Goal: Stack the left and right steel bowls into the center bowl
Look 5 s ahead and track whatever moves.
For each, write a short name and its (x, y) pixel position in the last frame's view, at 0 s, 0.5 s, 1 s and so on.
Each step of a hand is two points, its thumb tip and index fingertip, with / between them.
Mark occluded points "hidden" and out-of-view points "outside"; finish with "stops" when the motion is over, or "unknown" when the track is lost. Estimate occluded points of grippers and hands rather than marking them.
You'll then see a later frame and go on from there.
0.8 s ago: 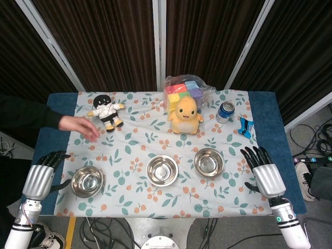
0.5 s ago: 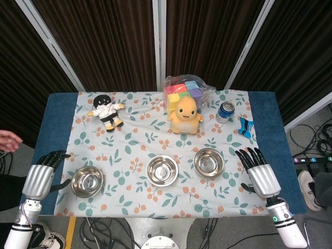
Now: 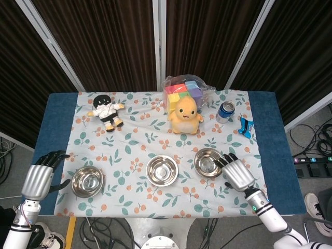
steel bowl: (209, 163) (209, 163) (209, 160) (206, 156) (186, 159) (160, 167) (158, 173) stops
left robot hand: (70, 180)/(70, 156) (72, 182)/(73, 158) (77, 182)/(79, 158) (76, 181)/(78, 157) (70, 179)/(70, 155) (63, 178)/(62, 154) (65, 179)/(65, 155) (86, 200)/(91, 176) (86, 200)/(90, 180) (85, 199)/(88, 182) (85, 196)/(88, 179)
right robot hand: (225, 184)/(214, 161) (214, 179)/(206, 162) (207, 175)/(201, 161) (203, 172)/(197, 159) (183, 175)/(177, 162) (164, 181)/(158, 171) (175, 175)/(159, 156) (211, 164)/(195, 132) (214, 164)/(198, 133) (217, 165)/(201, 133) (218, 164)/(202, 132)

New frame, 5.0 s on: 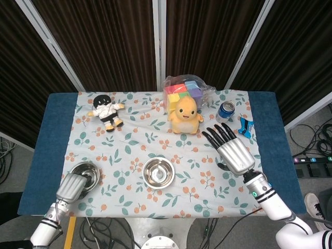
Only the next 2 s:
steel bowl: (84, 177) (86, 175) (119, 166) (143, 165) (157, 171)
left robot hand: (85, 196)/(88, 179) (86, 193)/(90, 178) (116, 184)/(122, 169) (140, 182)/(147, 169) (153, 187)/(160, 174)
right robot hand: (218, 164)/(202, 132) (219, 162)/(204, 129) (222, 157)/(210, 123) (227, 154)/(217, 118) (231, 151)/(224, 115)

